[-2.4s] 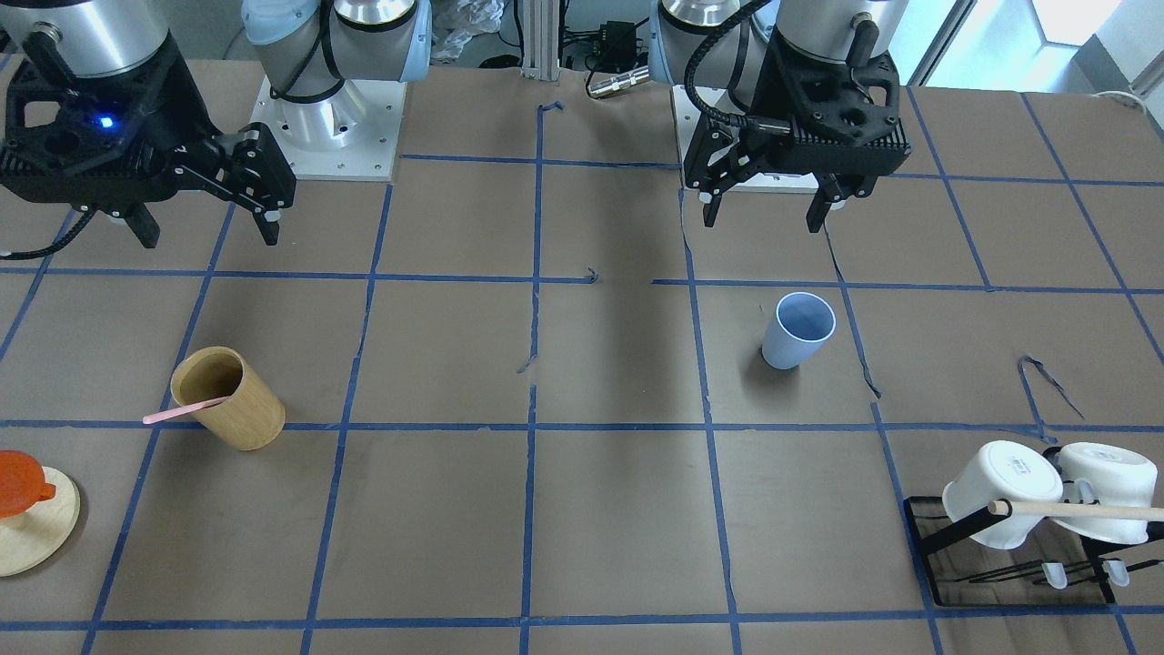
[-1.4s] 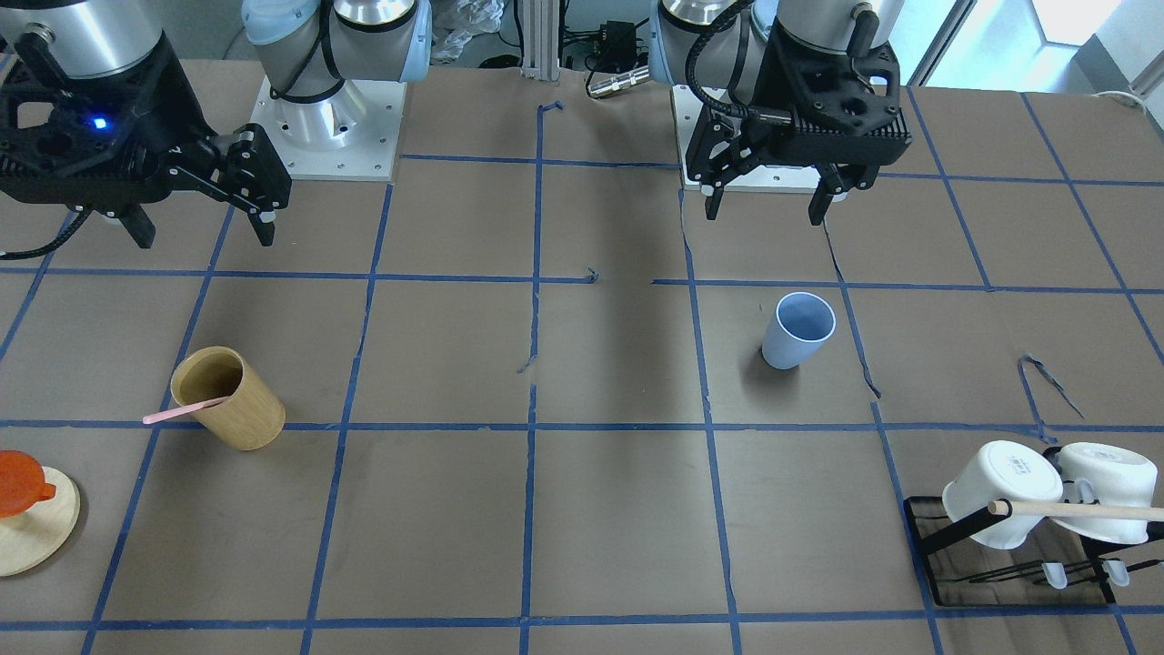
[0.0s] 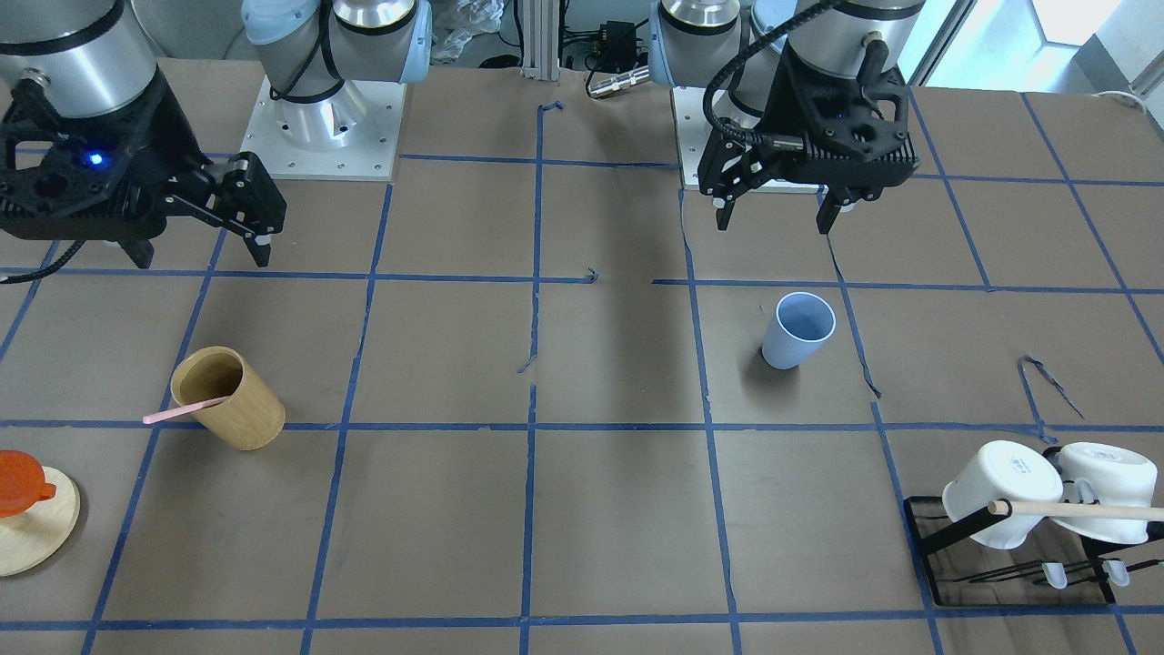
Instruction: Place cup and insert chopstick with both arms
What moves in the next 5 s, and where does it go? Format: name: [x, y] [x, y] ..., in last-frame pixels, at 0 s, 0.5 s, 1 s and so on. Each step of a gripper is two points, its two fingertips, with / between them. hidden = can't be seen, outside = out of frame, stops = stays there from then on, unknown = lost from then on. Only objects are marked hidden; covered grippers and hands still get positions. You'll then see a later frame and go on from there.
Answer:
light blue cup: [797, 331] [797, 331] [794, 334] [787, 342] [779, 350] [730, 381] [626, 443] [575, 475] [546, 494] [527, 504] [526, 504]
pink chopstick: [191, 409] [191, 409] [191, 409] [191, 409] [191, 409] [190, 409] [188, 408] [166, 392] [137, 371] [130, 361] [240, 397]
robot's left gripper: [816, 227]/[725, 225] [822, 284]/[748, 283] [805, 310]/[743, 311] [781, 317]/[756, 317] [774, 324]/[771, 324] [697, 349]/[694, 349] [599, 405]/[596, 406] [526, 472]/[522, 473] [519, 480]/[507, 482] [577, 467]/[495, 474] [694, 370]/[604, 366]
robot's right gripper: [260, 261]/[152, 262] [203, 352]/[102, 347] [213, 398]/[118, 394] [206, 411]/[116, 409] [208, 411]/[128, 411] [182, 412]/[162, 412] [178, 411]/[170, 411] [170, 396]/[162, 396] [106, 358]/[95, 358] [102, 348]/[91, 348] [183, 402]/[172, 402]

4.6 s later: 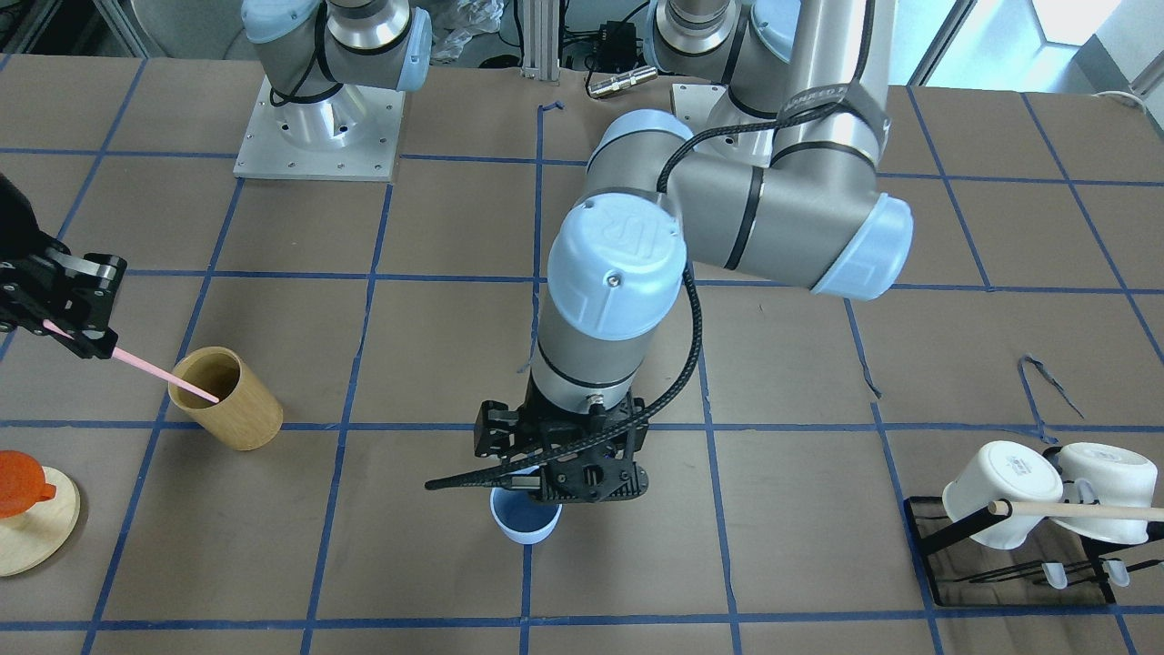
pink chopstick: [133, 362] [258, 403] [384, 444] [448, 461] [500, 474] [518, 478] [512, 491] [487, 509] stops
robot's left gripper: [592, 459]/[506, 464] [713, 352]/[621, 346] [780, 251]/[693, 245] [813, 237]/[724, 235] [827, 222]/[737, 221] stops
robot's right gripper: [109, 351]/[97, 351] [203, 413]/[192, 413] [376, 427]/[366, 427] [457, 429]/[447, 429] [505, 452]/[497, 452] [524, 465]/[515, 465] [532, 469]/[509, 468] [544, 449]/[465, 446] [364, 400]/[275, 400] [263, 307]/[173, 309] [281, 241]/[174, 244]

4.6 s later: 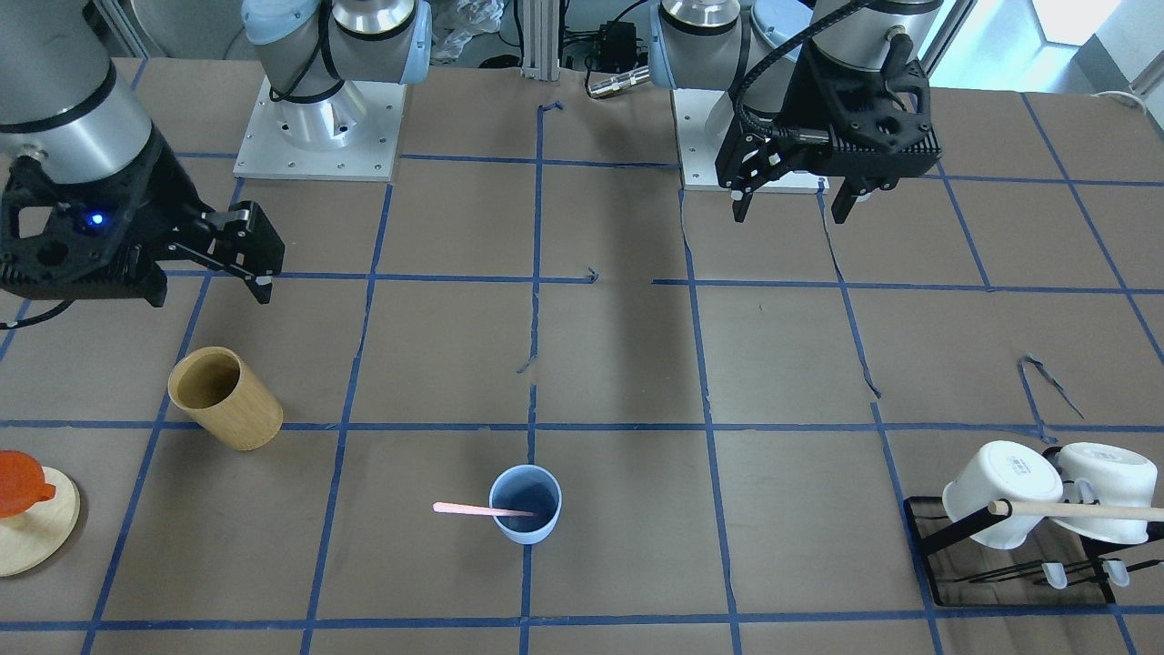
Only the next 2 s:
robot's right gripper: [265, 298]/[171, 300] [286, 234]/[178, 238] [302, 227]/[193, 232] [298, 218]/[190, 219] [296, 217]/[188, 216]

